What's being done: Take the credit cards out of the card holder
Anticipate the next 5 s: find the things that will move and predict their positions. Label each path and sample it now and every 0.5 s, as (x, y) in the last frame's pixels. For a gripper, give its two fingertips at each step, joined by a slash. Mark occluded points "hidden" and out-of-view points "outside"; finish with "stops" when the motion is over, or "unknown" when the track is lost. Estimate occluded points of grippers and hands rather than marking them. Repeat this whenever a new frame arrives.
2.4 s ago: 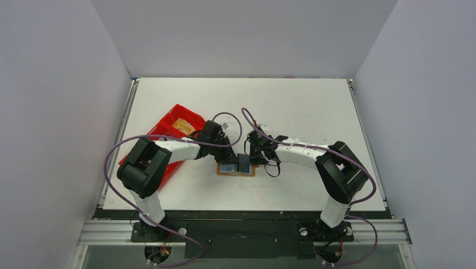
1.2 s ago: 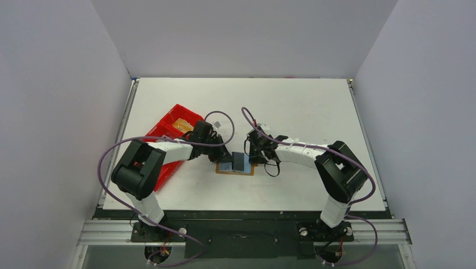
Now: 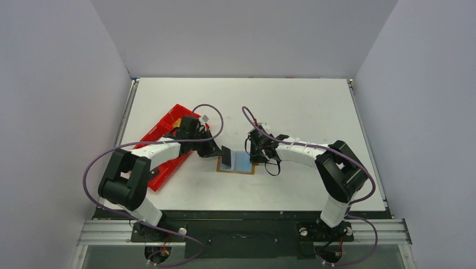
black credit card: (226, 156) (226, 153) (232, 144) (236, 137) (235, 135) (234, 134) (232, 134) (214, 138) (169, 147) (143, 162) (144, 166)
robot's left gripper: (222, 154)/(223, 153) (221, 151)/(222, 151) (228, 143)/(228, 142) (230, 136)/(231, 135) (231, 136)/(231, 135) (231, 135)/(232, 133) (231, 135)/(232, 135) (214, 139)/(215, 139) (169, 151)/(170, 150) (144, 166)/(145, 166) (141, 169)/(141, 169)
robot's right gripper: (252, 160)/(253, 160) (247, 157)/(256, 158) (239, 136)/(250, 140) (237, 131)/(242, 135) (238, 130)/(238, 130) (234, 128)/(234, 129) (232, 130)/(237, 138) (244, 136)/(256, 142) (251, 142)/(265, 146) stops

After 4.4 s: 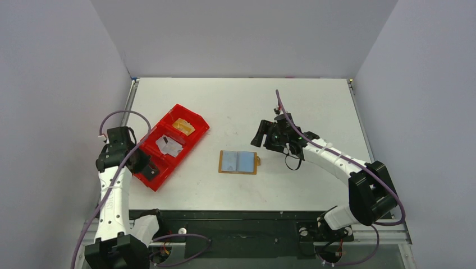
black credit card: (143, 161) (144, 165) (146, 168) (149, 171) (150, 172) (150, 172) (150, 172) (150, 172) (150, 172) (150, 172) hidden
robot's left gripper: (148, 164)/(148, 163) (140, 169)/(141, 168) (140, 171)/(141, 170) (140, 173)/(146, 166) (149, 159)/(159, 152) (181, 148)/(193, 143) (188, 147)/(200, 142) (190, 146)/(201, 141) (191, 145)/(202, 140) (200, 154)/(210, 149) (216, 156)/(221, 154)
robot's right gripper: (252, 143)/(266, 146) (252, 144)/(266, 147) (254, 144)/(267, 148) (254, 146)/(267, 149) (250, 149)/(264, 151) (233, 154)/(248, 154) (223, 159)/(236, 158) (225, 163)/(236, 161) (227, 163)/(234, 162) stops

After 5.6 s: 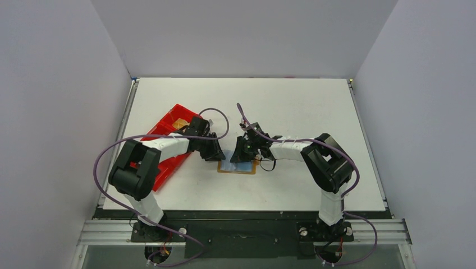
robot's left gripper: (221, 159)/(225, 157) (224, 155)/(228, 154) (224, 157)/(228, 156) (224, 158)/(228, 157) (223, 157)/(227, 156) (221, 157)/(225, 156) (222, 157)/(226, 156) (224, 155)/(228, 154) (226, 155)/(226, 155) (225, 155)/(226, 154) (232, 147)/(233, 147)
robot's right gripper: (231, 161)/(232, 161) (231, 161)/(232, 161) (231, 161)/(232, 161) (231, 161)/(232, 161) (231, 161)/(232, 161) (231, 161)/(232, 161) (231, 161)/(232, 161) (231, 161)/(232, 161) (231, 161)/(233, 161) (236, 157)/(246, 157) (243, 153)/(254, 153)

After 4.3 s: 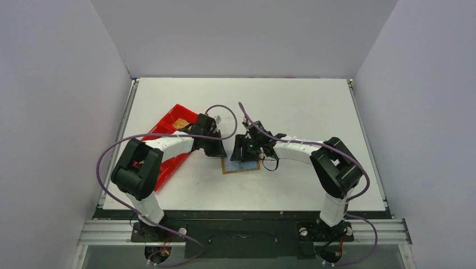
robot's left gripper: (226, 155)/(226, 155) (229, 150)/(229, 149) (238, 146)/(239, 146) (247, 148)/(248, 147) (245, 146)/(253, 144) (228, 134)/(237, 131) (208, 147)/(215, 143) (212, 149)/(214, 148) (224, 155)/(225, 154) (229, 155)/(230, 155) (229, 155)/(230, 155)
robot's right gripper: (232, 159)/(241, 160) (241, 153)/(251, 153) (249, 152)/(260, 152) (254, 152)/(264, 153) (254, 152)/(265, 153) (245, 151)/(256, 150) (230, 157)/(238, 156) (233, 156)/(239, 155) stops

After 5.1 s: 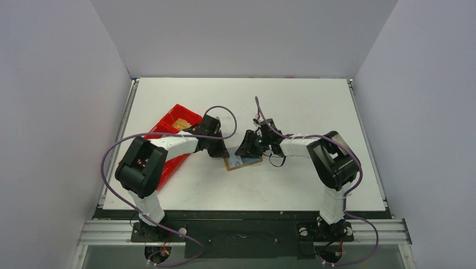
robot's right gripper: (236, 154)/(241, 155) (236, 154)/(241, 156) (238, 155)/(241, 156) (240, 156)/(241, 156) (240, 156)/(241, 156) stops

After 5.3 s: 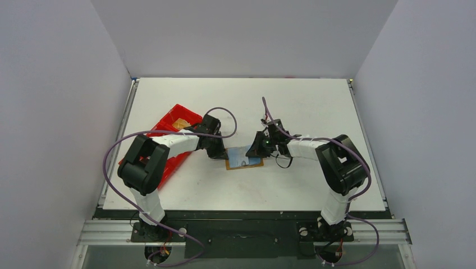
silver credit card: (243, 157) (246, 155) (249, 153) (249, 153) (247, 148) (241, 137) (238, 133) (234, 134) (213, 134) (176, 144) (168, 145)
robot's left gripper: (227, 158)/(228, 158) (227, 158)/(228, 158) (227, 158)/(228, 157) (224, 151)/(230, 149) (224, 142)/(230, 139) (231, 140)/(236, 137) (236, 138)/(237, 135) (236, 136)/(236, 135) (216, 137)/(216, 137) (176, 141)/(177, 141) (165, 147)/(166, 146)
robot's right gripper: (247, 155)/(248, 155) (250, 154)/(251, 154) (255, 151)/(256, 151) (254, 150)/(255, 151) (251, 145)/(252, 146) (246, 133)/(246, 134) (243, 130)/(243, 131) (243, 133)/(252, 140) (254, 135)/(267, 141) stops

